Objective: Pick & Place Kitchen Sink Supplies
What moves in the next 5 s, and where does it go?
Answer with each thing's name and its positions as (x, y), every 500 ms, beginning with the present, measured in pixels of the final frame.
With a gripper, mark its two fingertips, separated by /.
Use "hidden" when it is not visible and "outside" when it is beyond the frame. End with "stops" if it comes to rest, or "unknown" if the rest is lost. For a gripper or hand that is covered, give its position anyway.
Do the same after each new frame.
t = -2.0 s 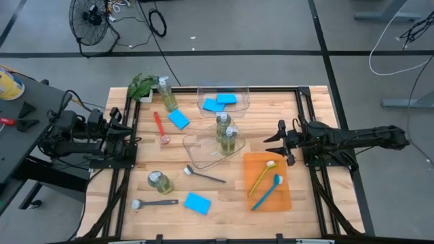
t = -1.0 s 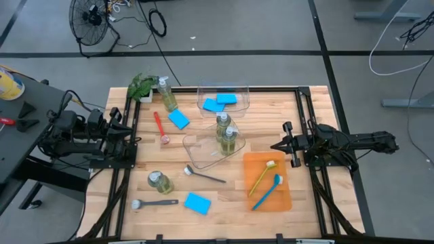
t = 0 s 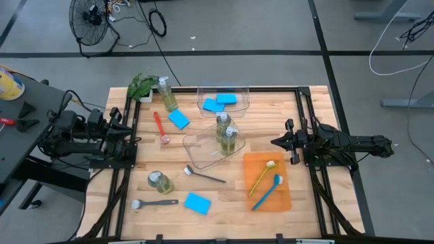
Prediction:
robot's left gripper: (134, 130)/(133, 132) (134, 130)/(133, 132) (134, 130)/(133, 132) (134, 130)/(133, 132) (134, 130)/(133, 132) (134, 130)/(133, 132) (134, 131)/(134, 132) (135, 128)/(134, 129) (140, 125)/(138, 134) (145, 124)/(143, 136) (149, 132)/(146, 143)

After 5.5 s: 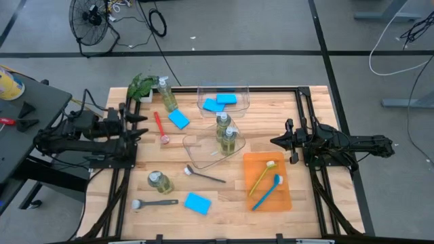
robot's left gripper: (149, 119)/(149, 130) (149, 118)/(151, 129) (150, 119)/(152, 130) (150, 119)/(152, 130) (150, 114)/(153, 125) (147, 107)/(151, 117) (144, 102)/(150, 114) (148, 101)/(155, 114) (149, 96)/(156, 110) (148, 97)/(156, 110) (145, 97)/(153, 110)

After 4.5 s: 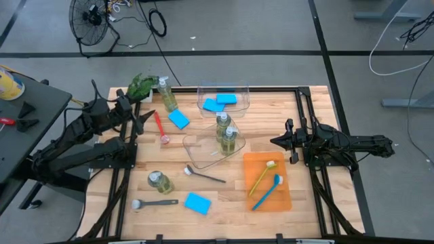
robot's left gripper: (148, 97)/(156, 110) (145, 97)/(153, 110) (144, 93)/(153, 106) (148, 93)/(157, 105) (146, 88)/(156, 100) (148, 86)/(159, 97) (147, 85)/(158, 96) (148, 83)/(159, 93) (152, 85)/(162, 96) (153, 84)/(164, 93) (157, 82)/(169, 92)

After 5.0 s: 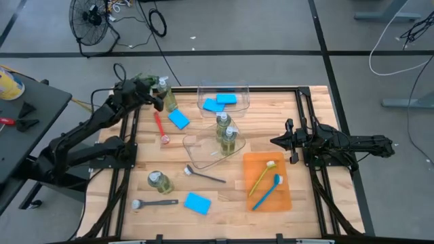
clear soap bottle: (167, 95) (167, 95) (168, 95) (168, 95) (168, 96) (167, 88) (172, 90) (182, 107) (193, 125) (199, 130) (203, 132)
robot's left gripper: (157, 82)/(169, 92) (160, 79)/(172, 87) (162, 78)/(170, 84) (166, 79)/(171, 84) (167, 80)/(170, 83) (162, 72)/(166, 75) (168, 70)/(171, 74) (181, 89)/(183, 95) (195, 110)/(195, 116) (206, 117)/(206, 123) (208, 117)/(208, 123)

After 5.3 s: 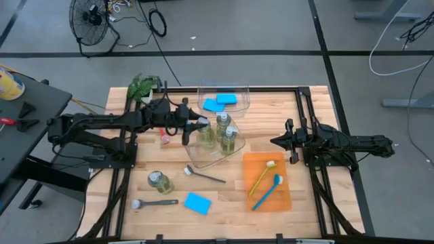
robot's left gripper: (207, 118)/(208, 124) (208, 118)/(209, 124) (208, 118)/(209, 128) (201, 119)/(201, 133) (187, 143)/(181, 157) (166, 168)/(153, 180) (162, 172)/(151, 184) (159, 168)/(149, 181) (158, 166)/(152, 178) (155, 169)/(149, 182) (156, 169)/(152, 183)

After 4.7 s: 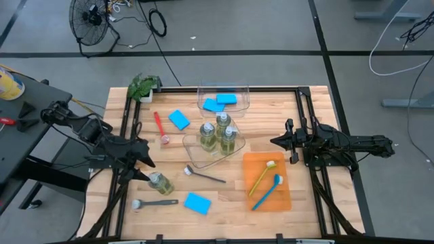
clear soap bottle: (161, 183) (161, 183) (162, 183) (163, 181) (163, 179) (160, 180) (157, 178) (162, 170) (170, 161) (181, 151) (188, 145)
robot's left gripper: (155, 168)/(150, 181) (156, 170)/(154, 183) (158, 169)/(155, 183) (160, 166)/(159, 179) (161, 167)/(161, 176) (161, 172)/(161, 176) (160, 172)/(160, 176) (162, 161)/(161, 165) (170, 153)/(169, 157) (181, 143)/(180, 147) (188, 137)/(187, 142)

